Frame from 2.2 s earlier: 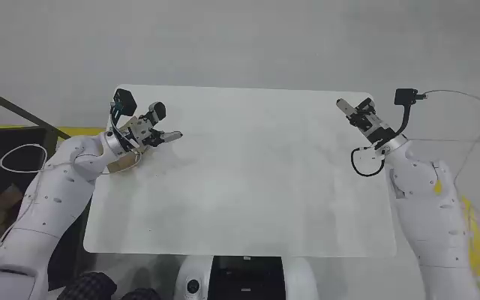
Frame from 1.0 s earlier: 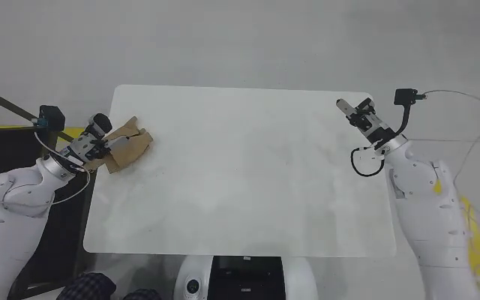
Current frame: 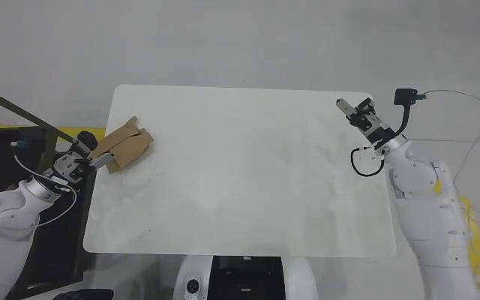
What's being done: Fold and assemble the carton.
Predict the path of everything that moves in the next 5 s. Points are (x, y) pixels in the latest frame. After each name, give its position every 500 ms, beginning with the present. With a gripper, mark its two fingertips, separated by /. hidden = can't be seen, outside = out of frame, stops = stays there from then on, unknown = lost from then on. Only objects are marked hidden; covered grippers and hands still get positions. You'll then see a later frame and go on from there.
brown cardboard carton: (119, 146) (119, 146) (119, 146) (119, 146) (120, 146) (119, 146) (118, 140) (122, 128) (142, 122) (185, 122) (197, 128)
robot's left gripper: (93, 134)/(114, 156) (81, 159)/(102, 177) (54, 176)/(83, 182) (53, 186)/(69, 170) (71, 178)/(77, 158) (84, 168)/(85, 150) (89, 154)/(88, 149) (85, 132)/(83, 131) (100, 112)/(100, 112) (151, 104)/(150, 104) (168, 103)/(168, 103)

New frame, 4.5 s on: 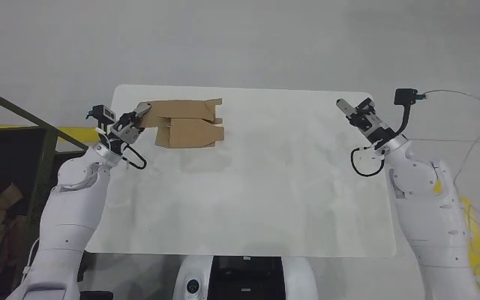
brown cardboard carton: (185, 122) (197, 128) (210, 134) (231, 143) (237, 145) (240, 148) (243, 156) (244, 160) (246, 163) (254, 151) (252, 150)
robot's left gripper: (151, 104)/(150, 104) (168, 103)/(168, 103) (174, 106)/(174, 105) (208, 113)/(207, 113) (216, 109)/(216, 108) (218, 108)/(218, 108) (226, 117)/(226, 117) (232, 123)/(232, 122) (235, 123)/(235, 123) (224, 119)/(210, 103) (222, 126)/(204, 107)
robot's right gripper: (337, 103)/(357, 101) (337, 103)/(357, 101) (338, 103)/(356, 102) (336, 114)/(330, 124) (318, 133)/(302, 143) (313, 137)/(297, 146) (300, 156)/(286, 163) (283, 164)/(276, 168) (276, 169)/(276, 169) (284, 161)/(284, 161) (280, 162)/(280, 162)

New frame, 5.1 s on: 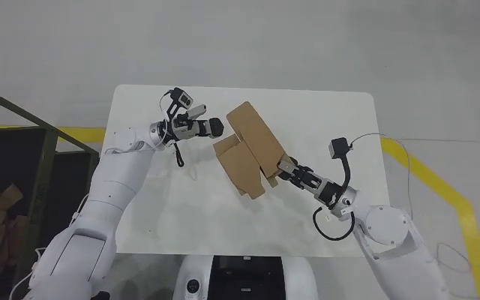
brown cardboard carton: (251, 150) (255, 147) (259, 144) (263, 141) (263, 139) (259, 136) (260, 151) (258, 167) (255, 182) (253, 189) (254, 190)
robot's left gripper: (223, 127)/(204, 107) (228, 134)/(209, 113) (238, 137)/(223, 119) (242, 137)/(238, 130) (240, 136)/(239, 135) (235, 132)/(235, 131) (233, 142)/(232, 141) (236, 160)/(236, 160) (234, 168)/(234, 168) (235, 172)/(235, 172) (236, 172)/(236, 172)
robot's right gripper: (278, 163)/(278, 163) (279, 160)/(280, 161) (282, 159)/(282, 159) (287, 156)/(287, 157) (288, 154)/(288, 154) (292, 150)/(294, 156) (315, 150)/(314, 158) (313, 152)/(303, 161) (294, 149)/(284, 160) (282, 150)/(279, 155) (276, 158)/(275, 161)

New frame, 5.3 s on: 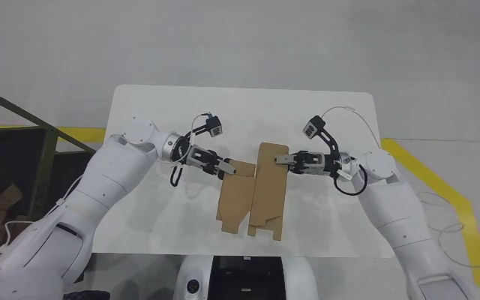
brown cardboard carton: (254, 191) (261, 172) (266, 156) (268, 148) (270, 141) (277, 138) (279, 134) (281, 133) (279, 133) (271, 138) (260, 145)
robot's left gripper: (236, 173)/(236, 173) (232, 157)/(231, 150) (209, 134)/(204, 126) (217, 140)/(207, 133) (230, 144)/(221, 136) (233, 139)/(231, 137) (234, 137)/(232, 133) (234, 130)/(232, 125) (240, 129)/(238, 125) (237, 126)/(237, 126) (224, 136)/(224, 136)
robot's right gripper: (274, 160)/(274, 160) (283, 145)/(283, 145) (299, 128)/(298, 128) (301, 135)/(301, 135) (300, 136)/(300, 136) (306, 134)/(306, 134) (309, 132)/(309, 132) (310, 131)/(310, 131) (308, 132)/(308, 132) (303, 133)/(303, 133) (320, 127)/(310, 146)

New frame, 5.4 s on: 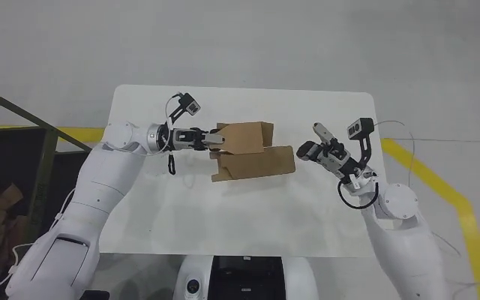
brown cardboard carton: (251, 151) (252, 156) (254, 161) (257, 165) (260, 164) (265, 164) (263, 169) (263, 169) (260, 167) (272, 156) (277, 149)
robot's left gripper: (225, 140)/(225, 140) (229, 149)/(229, 149) (233, 152)/(233, 152) (234, 153)/(234, 153) (235, 154)/(235, 154) (237, 157)/(237, 157) (237, 157)/(237, 157) (236, 157)/(236, 157) (235, 155)/(229, 148) (221, 147)/(207, 137) (229, 164)/(213, 158)
robot's right gripper: (318, 125)/(299, 144) (309, 134)/(279, 152) (311, 132)/(278, 150) (306, 137)/(270, 156) (298, 138)/(266, 154) (278, 147)/(263, 156) (269, 156)/(259, 163) (261, 162)/(259, 164) (262, 159)/(261, 159) (272, 148)/(272, 148) (276, 138)/(276, 138)

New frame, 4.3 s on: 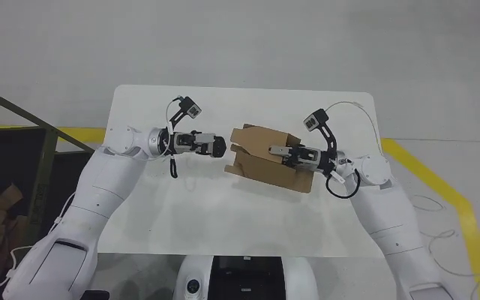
brown cardboard carton: (269, 157) (276, 154) (279, 142) (272, 144) (266, 146) (260, 147) (256, 149) (252, 153) (250, 155) (261, 155) (273, 161)
robot's left gripper: (225, 148)/(214, 138) (225, 157)/(210, 150) (239, 176)/(232, 172) (244, 183)/(244, 183) (245, 178)/(245, 178) (245, 171)/(245, 171) (245, 167)/(245, 167) (244, 158)/(244, 158) (244, 155)/(244, 155) (239, 150)/(239, 150) (220, 142)/(220, 142)
robot's right gripper: (269, 149)/(269, 149) (273, 144)/(273, 144) (276, 131)/(276, 131) (270, 131)/(270, 131) (264, 135)/(264, 135) (260, 138)/(260, 139) (252, 146)/(252, 146) (244, 155)/(244, 155) (239, 161)/(239, 161) (249, 153)/(249, 153) (264, 160)/(264, 160)

